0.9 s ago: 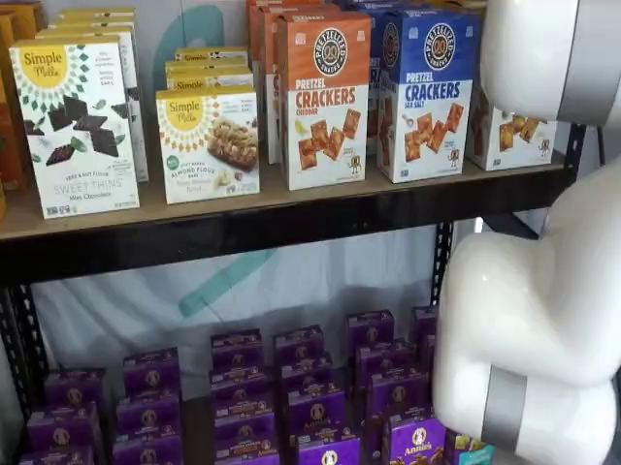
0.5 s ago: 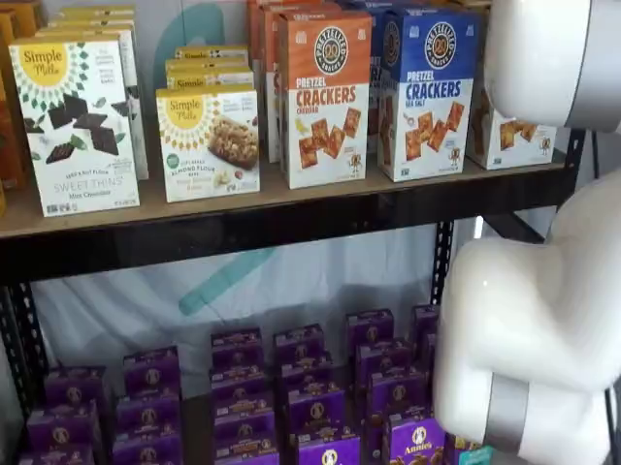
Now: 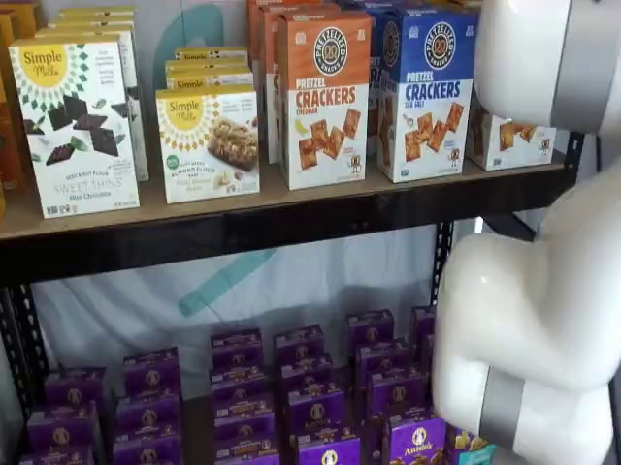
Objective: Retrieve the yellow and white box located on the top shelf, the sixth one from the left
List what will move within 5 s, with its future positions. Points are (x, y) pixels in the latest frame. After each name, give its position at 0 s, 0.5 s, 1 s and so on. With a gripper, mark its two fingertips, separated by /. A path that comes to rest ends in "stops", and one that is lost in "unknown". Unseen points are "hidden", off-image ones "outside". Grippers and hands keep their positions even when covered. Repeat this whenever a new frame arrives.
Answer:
robot gripper: (497, 107)/(588, 101) (487, 107)/(578, 101) (488, 112)/(579, 107) (495, 99)/(584, 94) (498, 84)/(585, 78) (500, 76)/(585, 70) (500, 73)/(584, 67) (500, 71)/(583, 65) (500, 71)/(582, 65) (502, 71)/(579, 65) (504, 71)/(574, 65)

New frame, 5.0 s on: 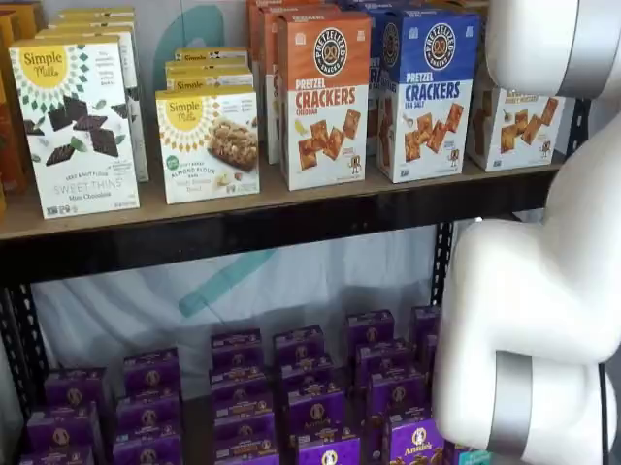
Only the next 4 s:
yellow and white pretzel cracker box: (522, 88) (523, 89) (523, 89) (524, 89) (525, 89) (531, 89) (540, 97) (542, 118) (544, 139)
robot gripper: (504, 71)/(574, 65) (505, 71)/(573, 65) (505, 72)/(573, 66) (506, 73)/(574, 67) (506, 73)/(575, 67) (512, 73)/(582, 67) (522, 82)/(593, 76) (524, 104)/(598, 98) (526, 125)/(603, 119)

